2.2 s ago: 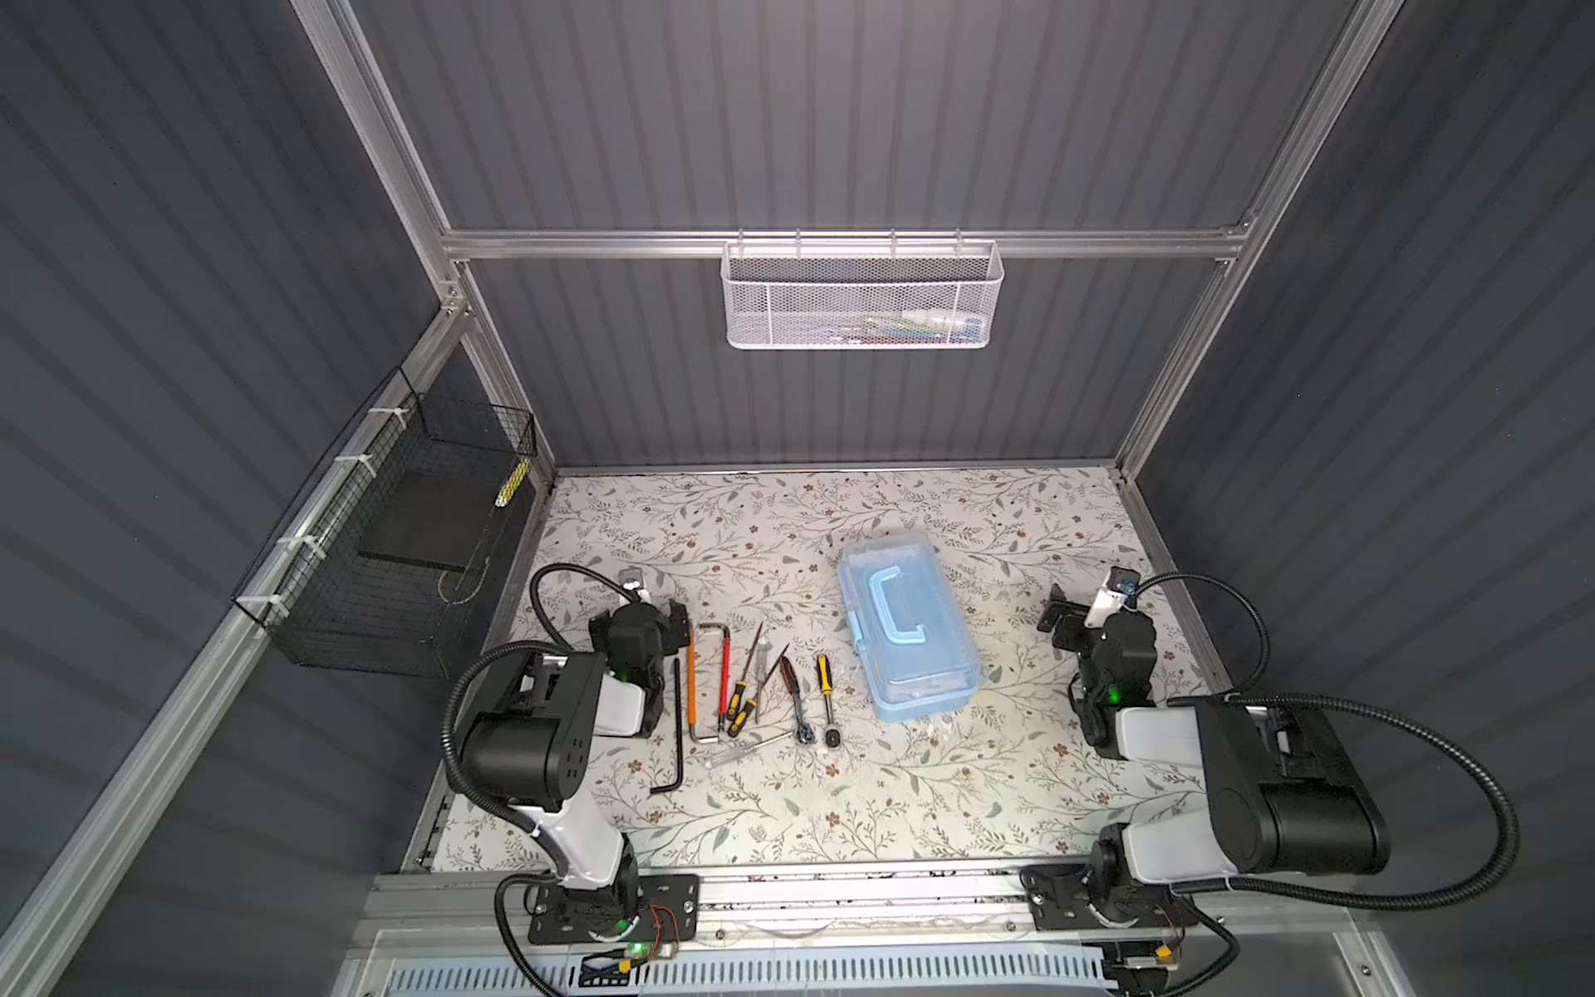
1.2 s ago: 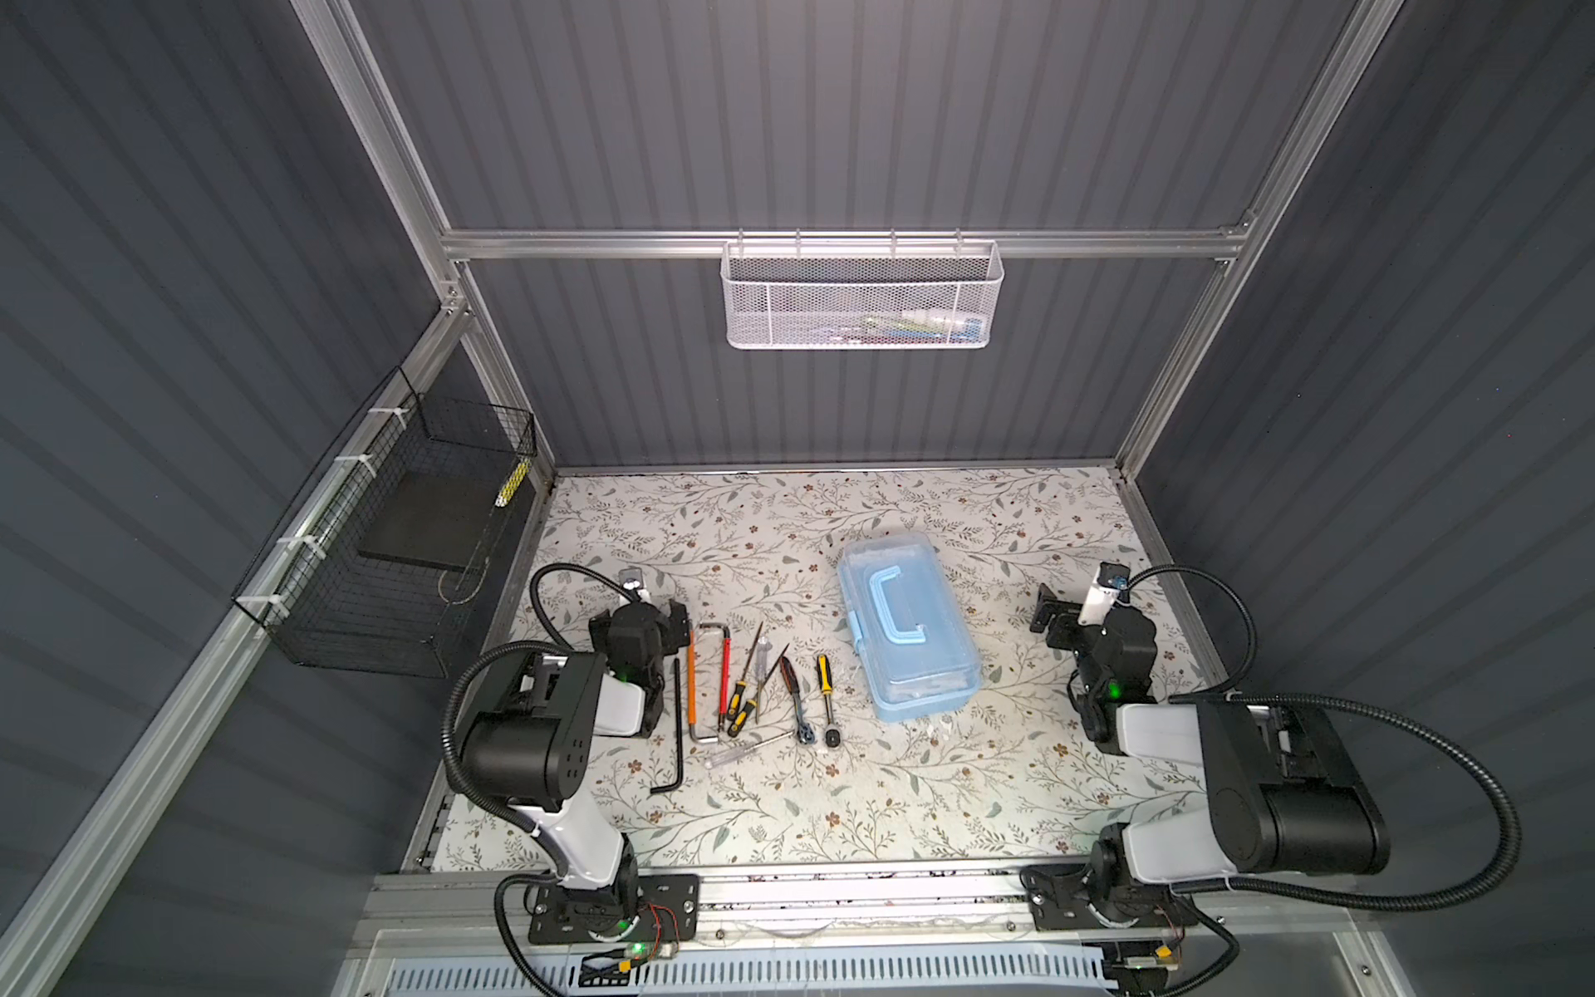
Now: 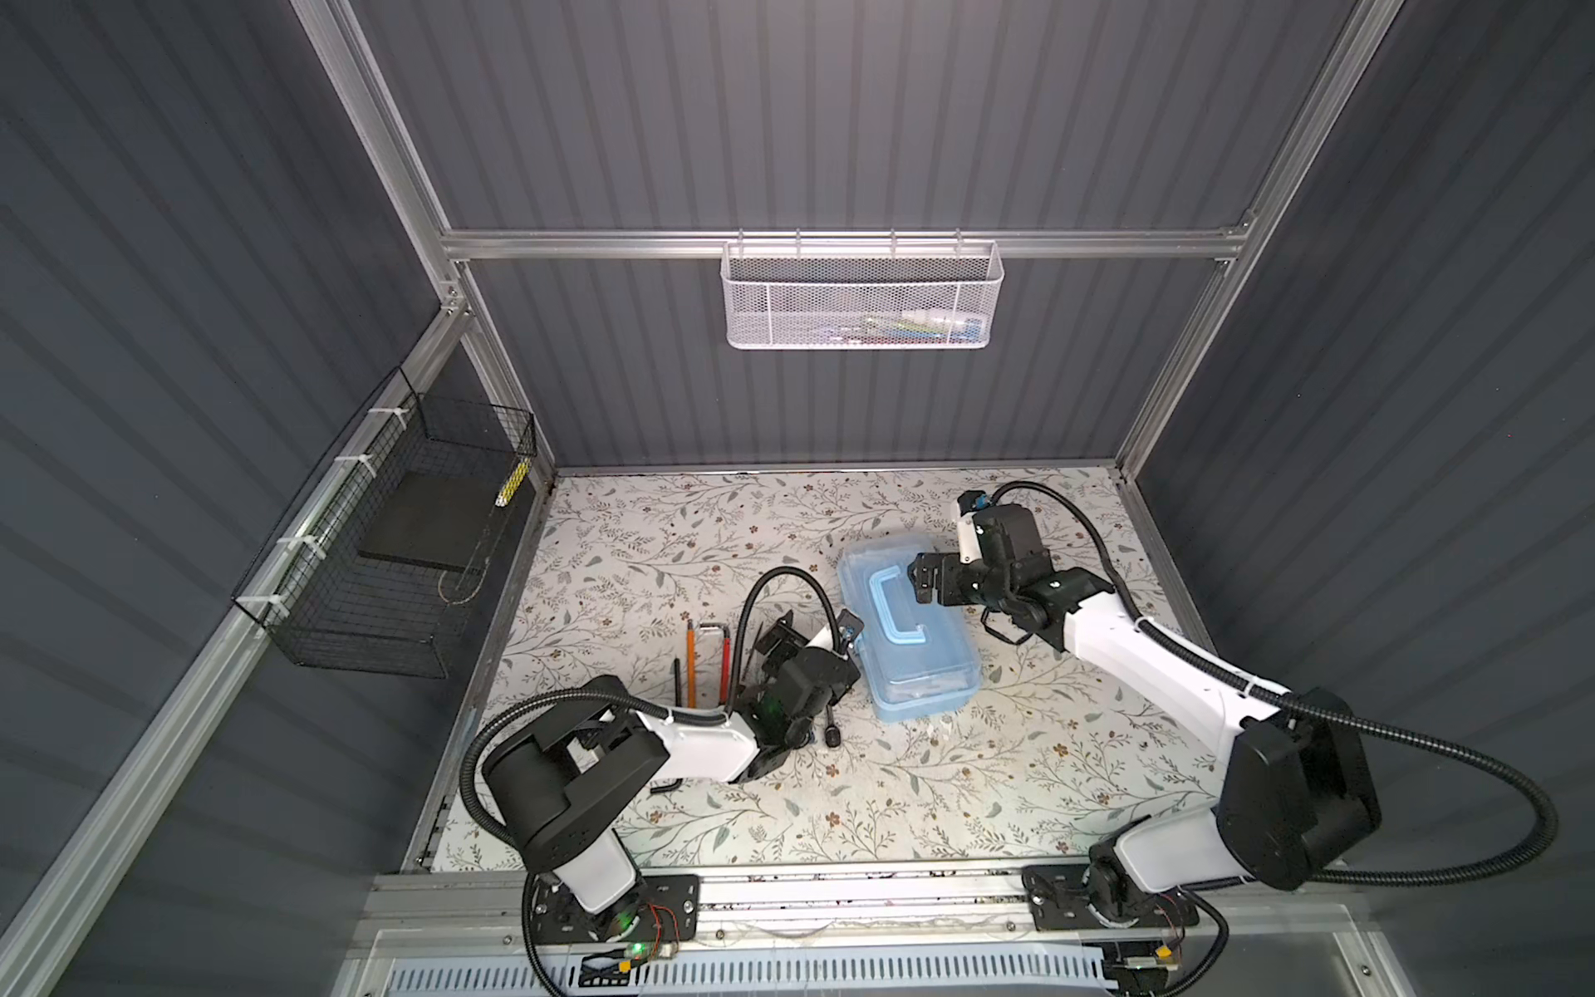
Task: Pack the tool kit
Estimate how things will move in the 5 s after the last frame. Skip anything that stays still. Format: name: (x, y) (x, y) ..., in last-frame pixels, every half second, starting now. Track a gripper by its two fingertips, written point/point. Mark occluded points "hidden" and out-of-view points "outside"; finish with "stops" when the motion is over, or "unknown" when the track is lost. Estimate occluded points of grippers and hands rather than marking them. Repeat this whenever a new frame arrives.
blue toolbox with clear lid: (907, 628) (907, 628) (917, 623) (927, 618) (934, 611) (940, 603) (940, 603) (940, 603) (937, 607) (935, 611) (942, 634)
robot's left gripper: (790, 614)/(840, 648) (812, 627)/(854, 668) (833, 613)/(871, 655) (838, 601)/(873, 643) (844, 595)/(879, 636) (842, 587)/(881, 623) (837, 587)/(876, 619) (834, 582)/(874, 611) (833, 587)/(876, 619) (827, 595)/(872, 629) (825, 584)/(880, 616)
robot's right gripper: (911, 568)/(965, 564) (905, 606)/(955, 599) (920, 597)/(963, 592) (925, 596)/(968, 591) (930, 592)/(973, 588) (935, 585)/(979, 582) (936, 584)/(979, 582) (935, 584)/(979, 582) (935, 583)/(979, 582) (932, 590)/(976, 588) (936, 607)/(990, 605)

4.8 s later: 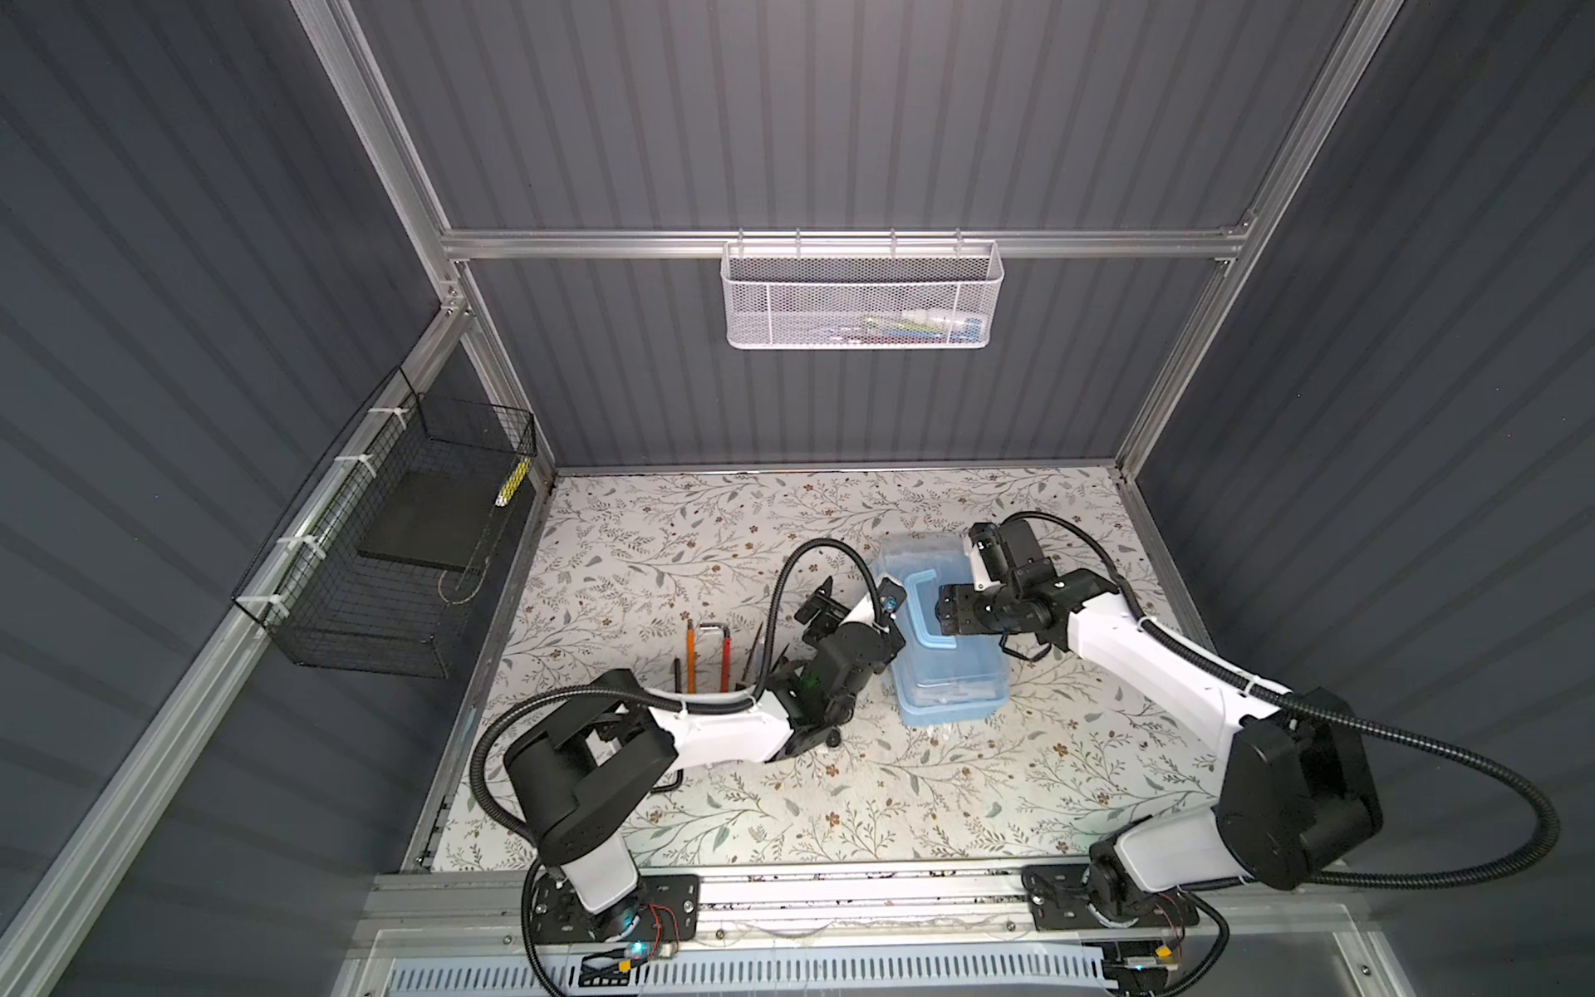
robot's left gripper: (829, 580)/(882, 613) (843, 597)/(898, 631) (842, 606)/(892, 630) (856, 629)/(890, 646) (851, 636)/(880, 647) (859, 606)/(888, 615) (860, 584)/(888, 592) (852, 579)/(882, 587) (856, 582)/(895, 585) (887, 624)/(928, 620) (903, 632)/(941, 625)
robot's right gripper: (937, 607)/(984, 605) (934, 607)/(991, 605) (931, 600)/(968, 600) (903, 614)/(930, 617) (895, 591)/(919, 598) (895, 580)/(914, 589) (900, 571)/(910, 580) (910, 571)/(914, 576) (930, 568)/(931, 573) stops

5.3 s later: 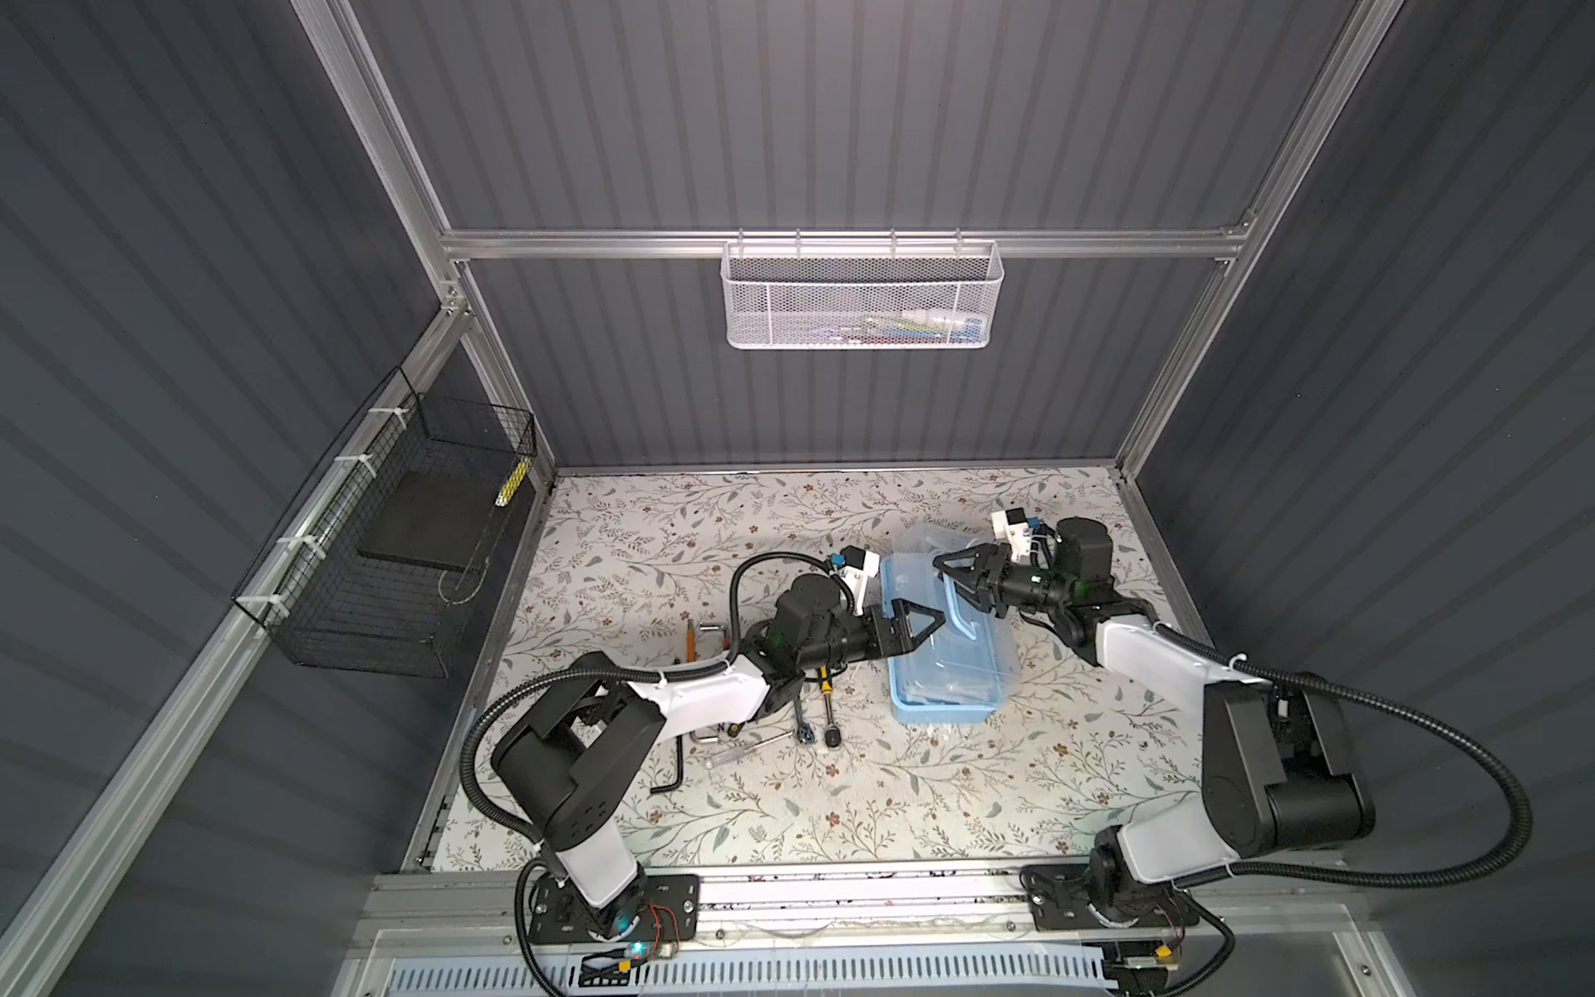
robot's left gripper: (908, 628)/(944, 619) (928, 618)/(961, 609) (953, 607)/(986, 600) (973, 593)/(1007, 589) (1007, 582)/(1044, 582) (1007, 585)/(1047, 586) (1008, 583)/(1047, 584) (987, 599)/(1029, 603) (873, 633)/(917, 631) (847, 651)/(887, 643) (866, 646)/(900, 638)
robot's right gripper: (935, 563)/(940, 573) (947, 543)/(969, 567) (962, 555)/(993, 578) (977, 561)/(1014, 583) (996, 568)/(1035, 590) (1001, 575)/(1038, 597) (994, 575)/(1020, 597) (991, 579)/(1013, 600) (947, 593)/(967, 603) (903, 597)/(924, 605) (889, 595)/(911, 603)

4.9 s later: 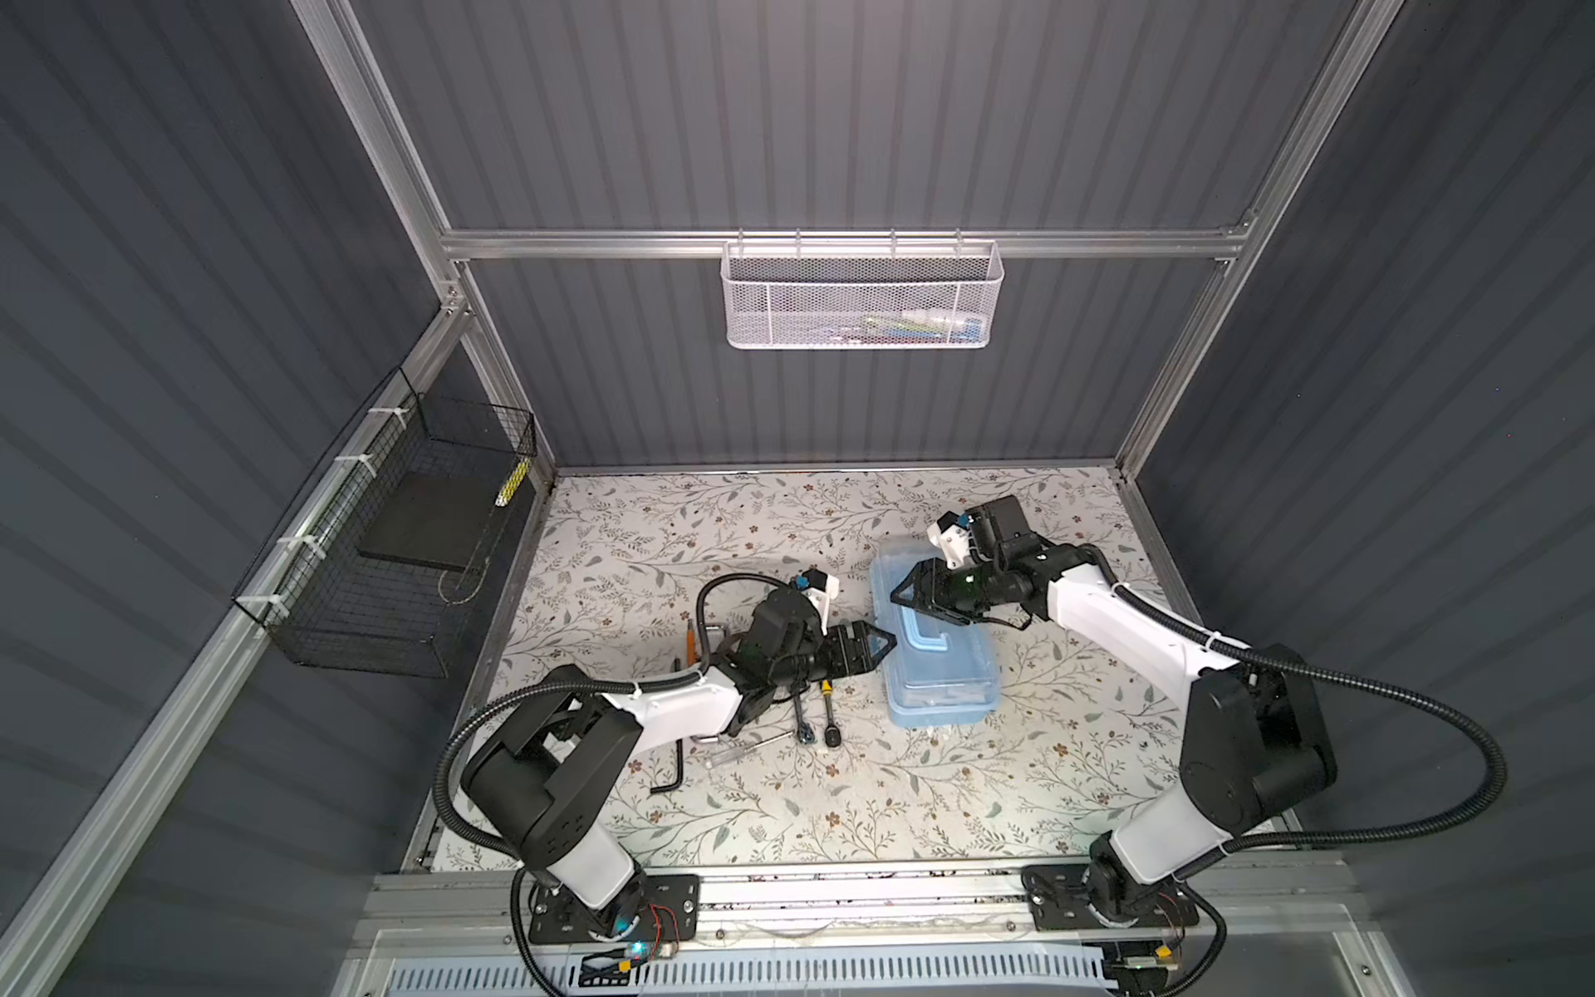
blue toolbox with clear lid: (937, 636) (930, 632) (917, 626) (905, 622) (894, 620) (892, 617) (894, 614) (896, 613) (901, 613) (909, 613) (918, 612)
robot's left gripper: (859, 650)/(895, 642) (876, 637)/(907, 630) (876, 630)/(904, 620) (856, 616)/(881, 605) (833, 613)/(863, 598) (815, 630)/(843, 619) (817, 636)/(838, 631) (823, 637)/(843, 633) (825, 630)/(842, 628) stops
robot's right gripper: (893, 596)/(914, 603) (881, 591)/(896, 600) (878, 588)/(887, 596) (875, 583)/(879, 588) (884, 573)/(886, 578) (891, 569)/(891, 574) (898, 567)/(898, 573) (899, 565)/(899, 571) (910, 565)/(909, 570) (938, 564)/(936, 570) (972, 568)/(969, 573)

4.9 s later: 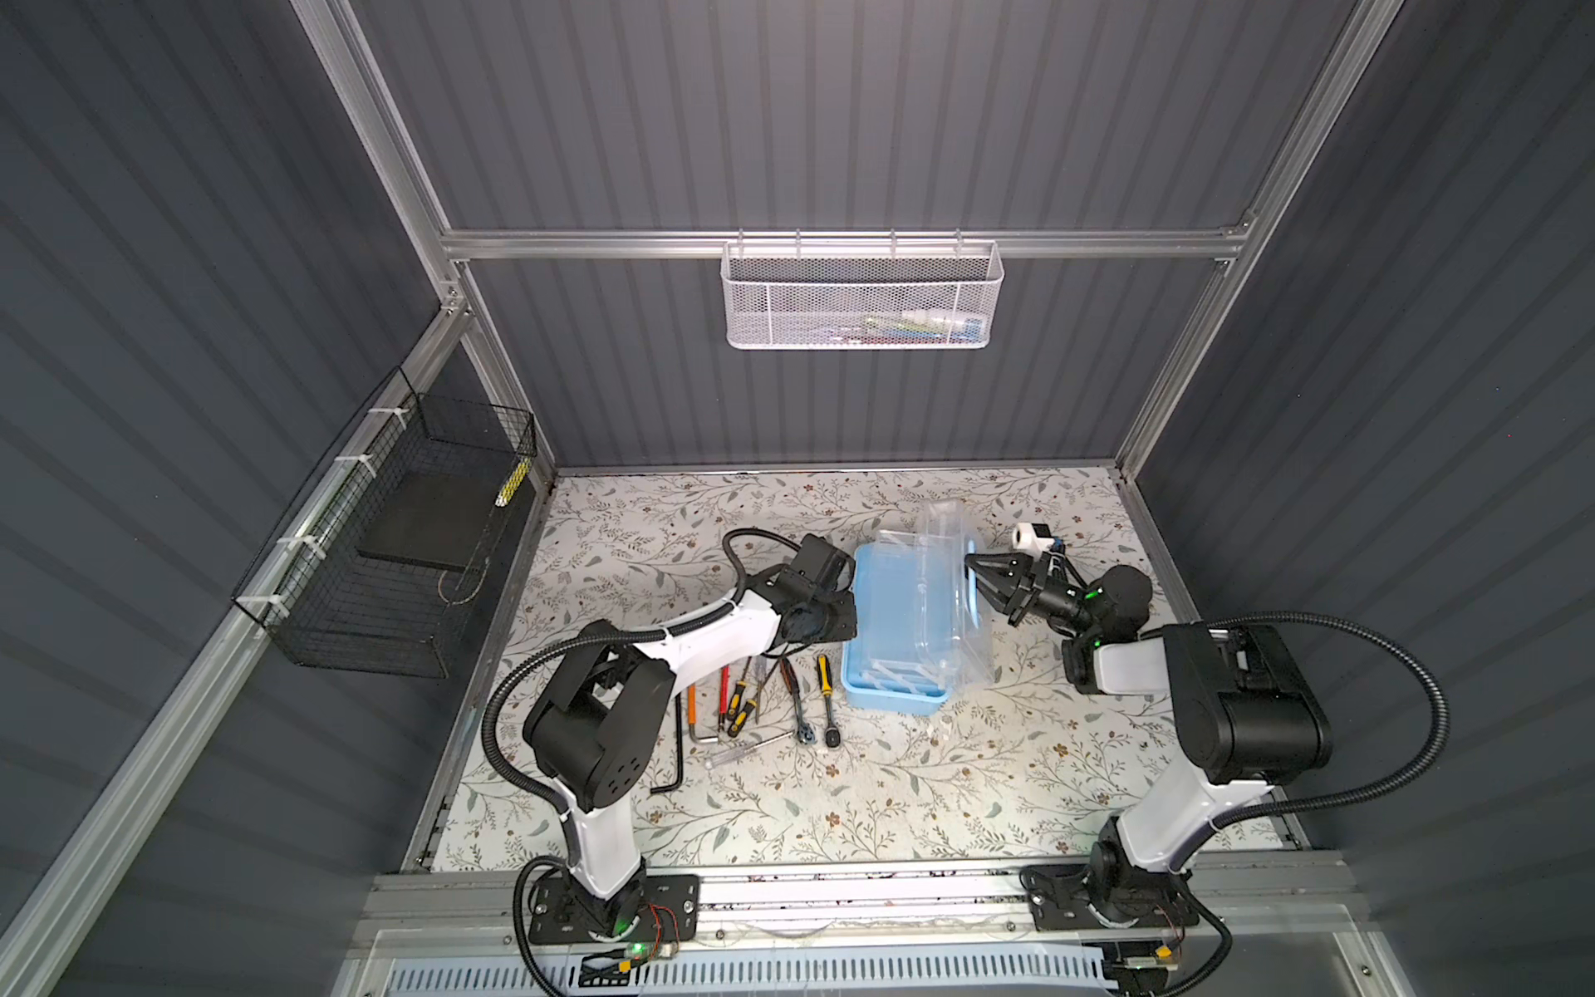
blue toolbox with clear lid: (915, 613) (930, 608) (932, 611) (945, 613) stops
robot's left gripper: (832, 622)/(848, 621) (829, 620)/(845, 618) (823, 622)/(839, 620) (834, 622)/(850, 620) (857, 632)/(881, 629) (835, 616)/(891, 612) (765, 617)/(826, 610) (685, 647)/(747, 631) (681, 668)/(717, 658) (703, 661)/(727, 657) (715, 660)/(731, 657)
robot's right gripper: (965, 567)/(963, 572) (1010, 573)/(1008, 579) (1043, 560)/(1047, 582) (1052, 571)/(1075, 603) (1065, 555)/(1101, 583) (1028, 553)/(1073, 574) (972, 572)/(1021, 585) (885, 613)/(935, 607) (859, 624)/(911, 611) (882, 616)/(936, 607) (912, 602)/(965, 599)

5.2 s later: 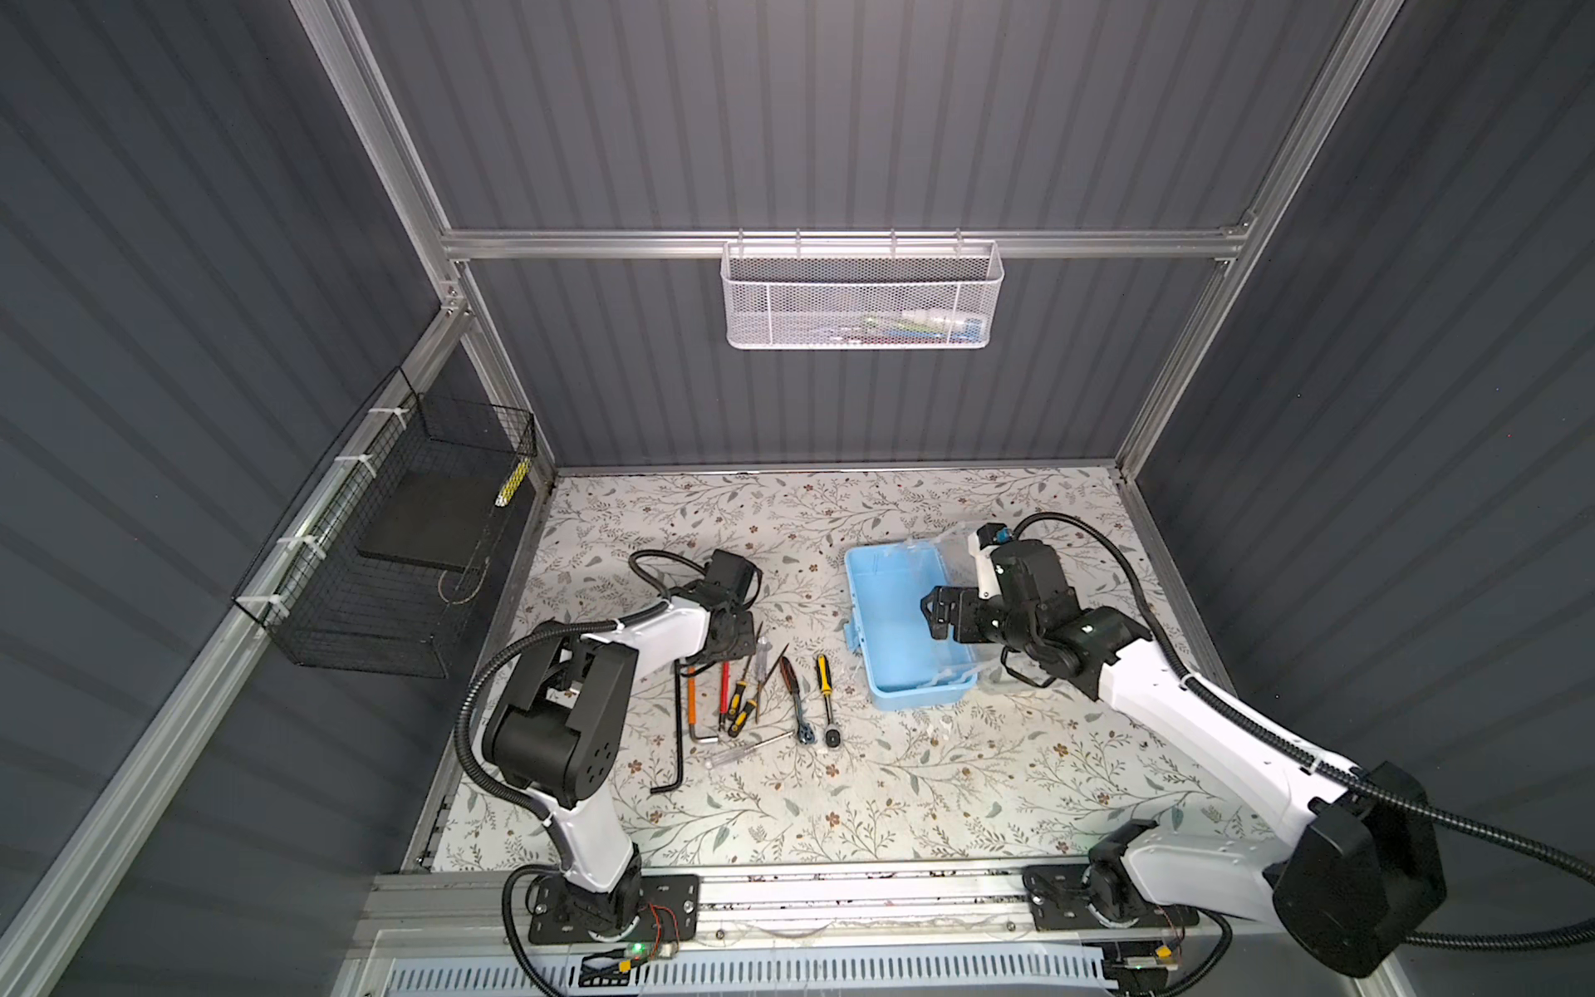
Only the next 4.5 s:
red-handled hex key: (723, 670) (727, 675) (730, 662) (777, 634) (822, 612) (855, 619) (888, 627) stops
robot's left gripper: (723, 648)/(733, 647) (726, 646)/(731, 646) (723, 626)/(727, 625) (747, 600)/(753, 599) (826, 565)/(831, 564) (885, 562)/(890, 561) (894, 579)/(898, 578) (894, 588)/(898, 588) (890, 584)/(911, 580) (835, 580)/(880, 572)
robot's right gripper: (924, 601)/(977, 600) (941, 614)/(994, 615) (943, 606)/(996, 608) (944, 602)/(995, 604) (954, 599)/(1004, 602) (963, 603)/(1013, 607) stops

